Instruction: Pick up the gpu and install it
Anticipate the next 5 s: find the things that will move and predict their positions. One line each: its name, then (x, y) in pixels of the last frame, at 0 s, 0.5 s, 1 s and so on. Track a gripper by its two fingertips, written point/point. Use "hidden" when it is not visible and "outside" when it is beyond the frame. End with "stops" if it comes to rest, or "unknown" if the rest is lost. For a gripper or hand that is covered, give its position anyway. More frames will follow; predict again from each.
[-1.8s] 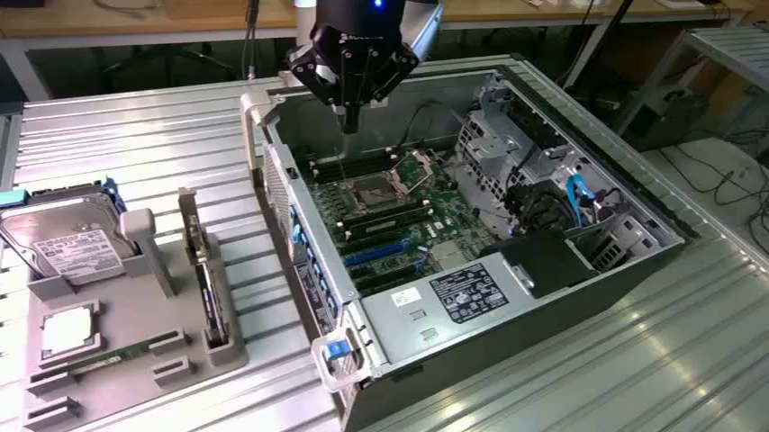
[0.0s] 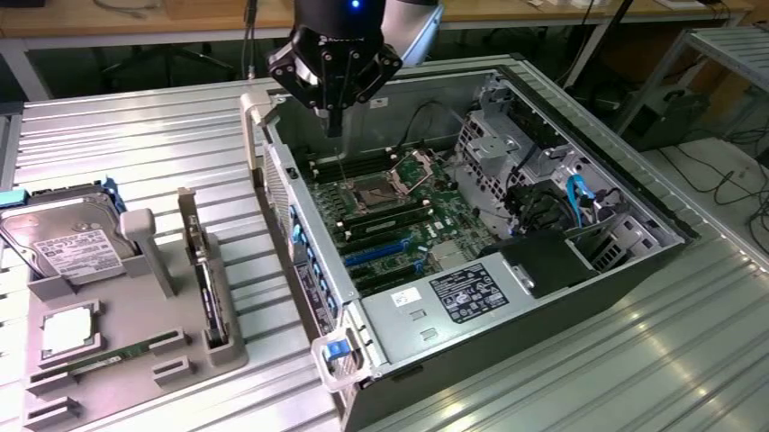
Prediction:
gripper: (333, 131)/(332, 131) (330, 132)/(329, 132) (327, 133)/(326, 133) (322, 134)/(321, 134) (318, 135)/(317, 135) (314, 136)/(313, 136) (310, 137)/(309, 137) (307, 138)/(307, 138) (304, 138)/(304, 139) (301, 139)/(301, 139) (298, 140)/(298, 140)

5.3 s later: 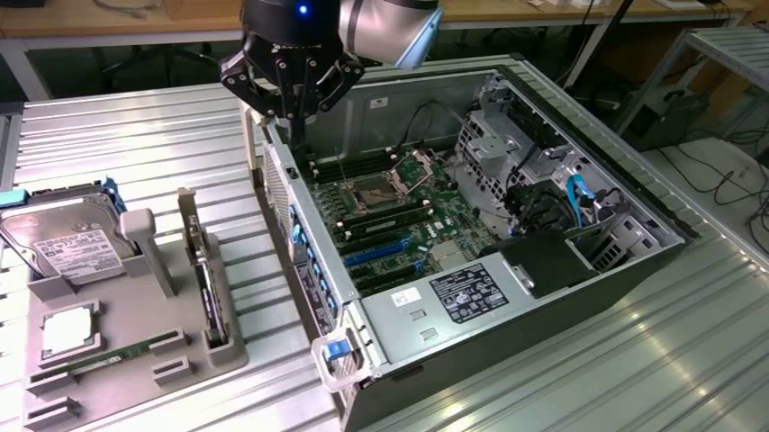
gripper: (297, 140)/(296, 141) (294, 141)/(293, 141) (291, 142)/(291, 142) (289, 143)/(288, 143) (286, 144)/(286, 144) (283, 145)/(283, 145) (280, 146)/(279, 146) (276, 147)/(276, 147) (273, 148)/(272, 148) (268, 149)/(268, 149) (264, 151)/(263, 151)

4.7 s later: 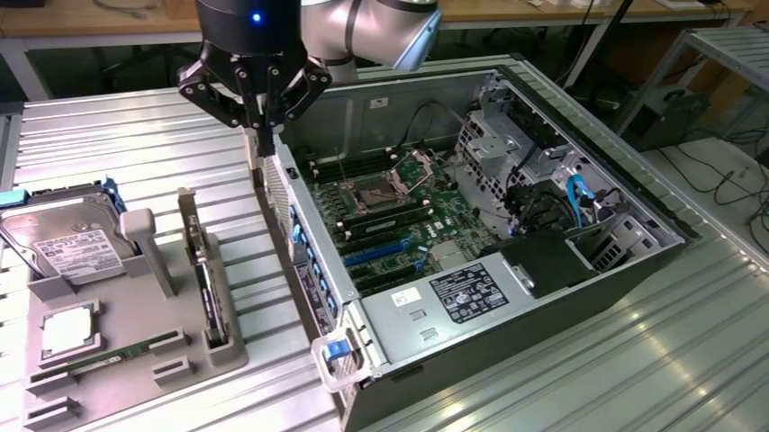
gripper: (267, 150)/(266, 150) (262, 152)/(262, 152) (259, 153)/(258, 153) (256, 155)/(255, 155) (252, 156)/(252, 156) (250, 157)/(249, 157) (246, 159)/(246, 159) (243, 160)/(242, 160) (239, 162)/(238, 162) (235, 165)/(235, 165) (230, 169)/(230, 169)

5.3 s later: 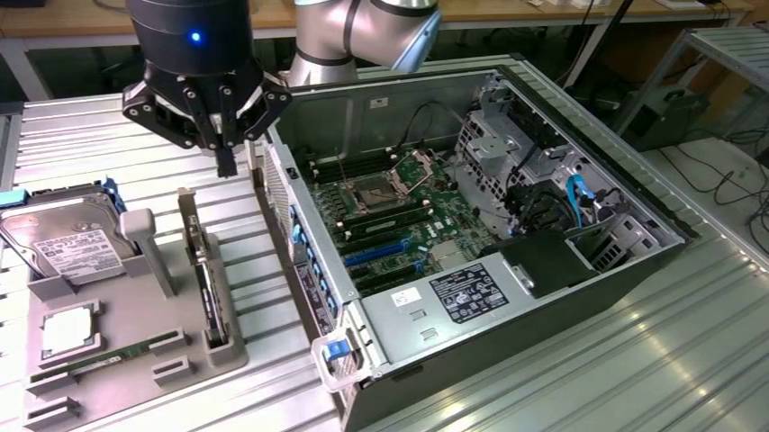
gripper: (227, 171)/(226, 171) (219, 175)/(218, 176) (210, 180)/(209, 180) (201, 183)/(200, 184) (194, 186)/(193, 186) (181, 191)/(180, 191) (175, 194)/(174, 194) (168, 196)/(168, 196) stops

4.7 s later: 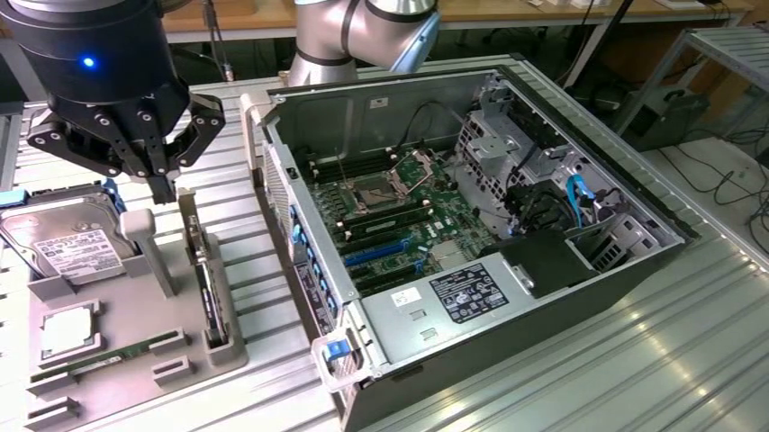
gripper: (167, 197)/(167, 197) (167, 197)/(166, 197) (175, 196)/(159, 198) (193, 191)/(139, 199) (193, 191)/(139, 201) (194, 194)/(140, 203) (194, 196)/(141, 205) (195, 198)/(141, 207) (195, 200)/(142, 209) stops

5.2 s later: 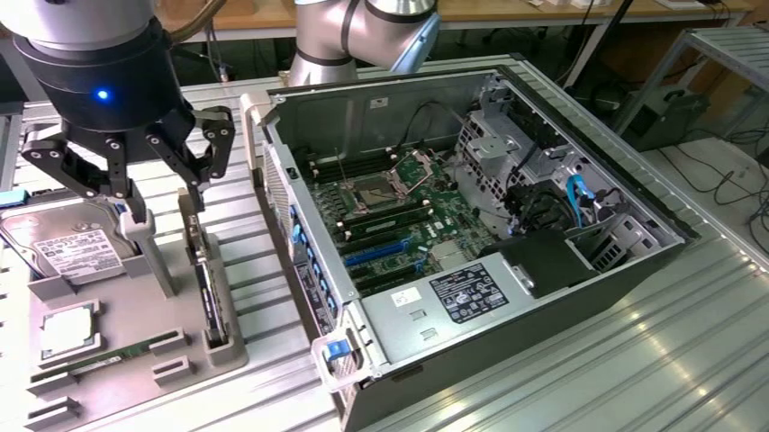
gripper: (197, 206)/(145, 215) (198, 209)/(146, 218) (199, 212)/(148, 222) (200, 217)/(150, 227) (201, 222)/(151, 232) (203, 226)/(152, 238) (203, 229)/(153, 241) (204, 231)/(153, 243) (204, 233)/(154, 246) stops

